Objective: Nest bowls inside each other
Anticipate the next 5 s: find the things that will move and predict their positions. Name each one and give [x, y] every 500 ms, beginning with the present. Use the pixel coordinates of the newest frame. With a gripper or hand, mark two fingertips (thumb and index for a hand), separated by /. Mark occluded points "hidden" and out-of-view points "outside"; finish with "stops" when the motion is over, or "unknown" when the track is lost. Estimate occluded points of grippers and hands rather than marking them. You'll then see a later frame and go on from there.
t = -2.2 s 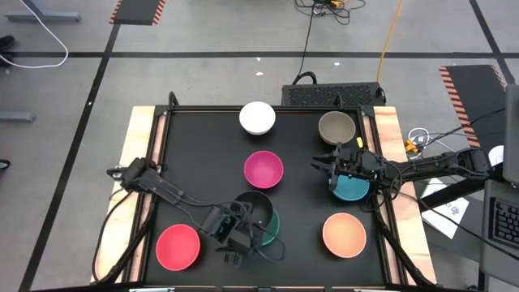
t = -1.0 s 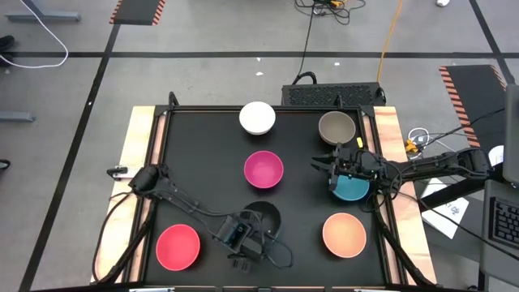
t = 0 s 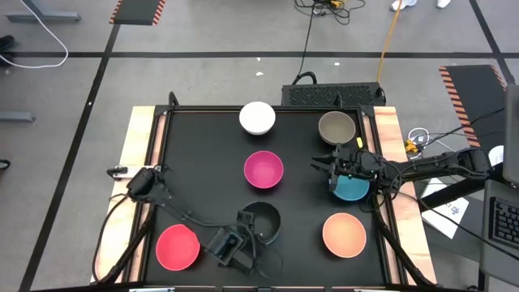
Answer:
left gripper: [251, 228]/[236, 237] [250, 225]/[235, 232] [248, 223]/[234, 227] [228, 214]/[218, 224] [193, 204]/[192, 220] [185, 208]/[189, 214] [184, 214]/[187, 215] [178, 225]/[174, 222] [172, 236]/[162, 229] [171, 235]/[165, 229] [170, 237]/[165, 232]

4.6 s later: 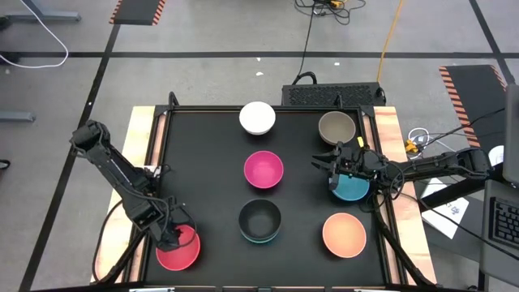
red bowl: [178, 247] [176, 252] [180, 241] [198, 217] [219, 207] [238, 205] [249, 215] [255, 218] [258, 223] [263, 225] [264, 222]
left gripper: [170, 234]/[165, 229] [170, 235]/[166, 230] [177, 223]/[175, 218] [198, 198]/[196, 193] [220, 189]/[219, 183] [240, 187]/[239, 182] [252, 198]/[252, 192] [259, 200]/[260, 195] [263, 205]/[264, 200] [266, 210]/[268, 204] [267, 209]/[269, 200]

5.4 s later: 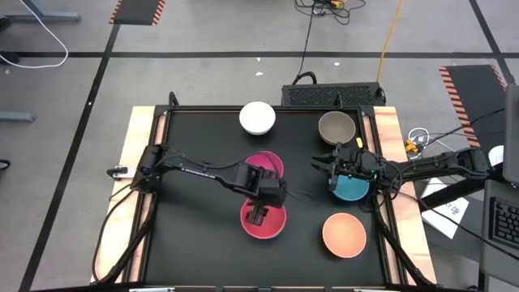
left gripper: [266, 206]/[269, 194] [267, 203]/[270, 187] [260, 194]/[264, 178] [244, 186]/[246, 169] [223, 167]/[222, 150] [211, 169]/[207, 152] [211, 172]/[206, 156] stops
right gripper: [311, 164]/[311, 157] [311, 164]/[311, 157] [311, 164]/[311, 157] [311, 164]/[311, 157] [311, 164]/[311, 157] [312, 164]/[312, 156] [312, 154]/[313, 147] [306, 118]/[309, 111] [284, 94]/[286, 88] [280, 89]/[283, 83] [278, 95]/[281, 89]
human hand: outside outside outside outside outside outside outside outside [311, 281]/[326, 278] [314, 274]/[324, 260] [315, 273]/[328, 258]

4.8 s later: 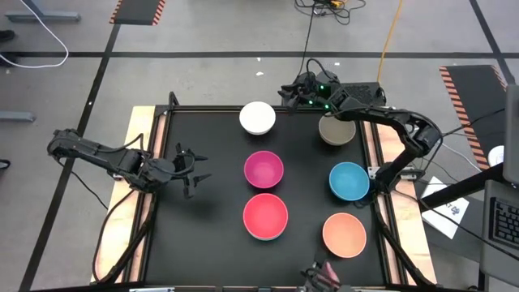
right gripper: [277, 92]/[281, 87] [279, 99]/[281, 92] [277, 102]/[279, 96] [275, 105]/[277, 99] [273, 109]/[274, 102] [271, 114]/[271, 108] [269, 119]/[268, 113] [267, 124]/[264, 117] [265, 121]/[264, 114] [264, 127]/[259, 118] [262, 119]/[259, 106]
human hand: [315, 273]/[327, 262] [315, 272]/[331, 252] [309, 274]/[319, 249] [303, 276]/[307, 246] [297, 278]/[294, 243] [292, 280]/[288, 246] [286, 281]/[281, 249] [279, 283]/[275, 251] [277, 283]/[272, 250] [280, 290]/[272, 285] outside

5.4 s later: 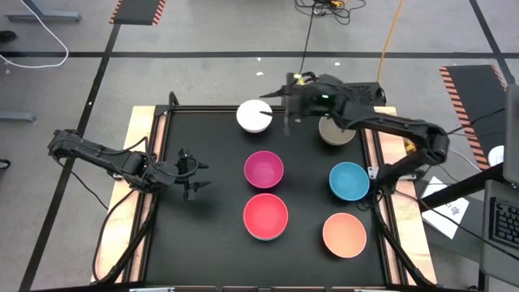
right gripper: [259, 112]/[259, 97] [291, 121]/[293, 100] [295, 123]/[297, 102] [279, 112]/[281, 94] [262, 100]/[266, 87] [253, 96]/[257, 84] [252, 98]/[254, 86] [260, 107]/[261, 94] [268, 115]/[267, 102] [269, 123]/[266, 110] [265, 126]/[263, 113]
human hand: outside outside outside outside [282, 288]/[293, 277] [277, 282]/[290, 280] [271, 274]/[288, 282] [277, 278]/[290, 276] [283, 282]/[292, 271] [281, 285]/[288, 272] [277, 285]/[283, 274]

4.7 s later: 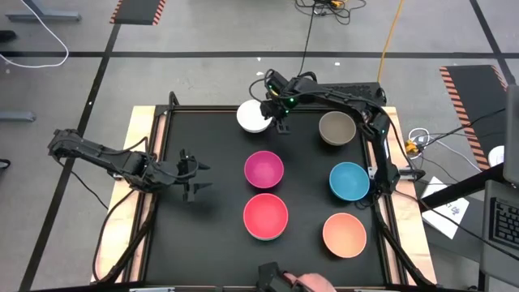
right gripper: [268, 127]/[264, 114] [263, 125]/[262, 112] [255, 122]/[256, 109] [259, 101]/[261, 89] [258, 118]/[258, 106] [262, 124]/[259, 109] [261, 127]/[259, 112] [263, 127]/[260, 115] [265, 125]/[262, 118] [264, 127]/[262, 122] [261, 131]/[258, 126]
human hand: [278, 286]/[285, 274] [276, 285]/[281, 273] [272, 283]/[276, 270] [284, 274]/[295, 260] [274, 280]/[280, 266] [275, 284]/[283, 273] [274, 285]/[282, 275] [274, 285]/[281, 274] [273, 284]/[281, 273] [271, 284]/[277, 273] outside

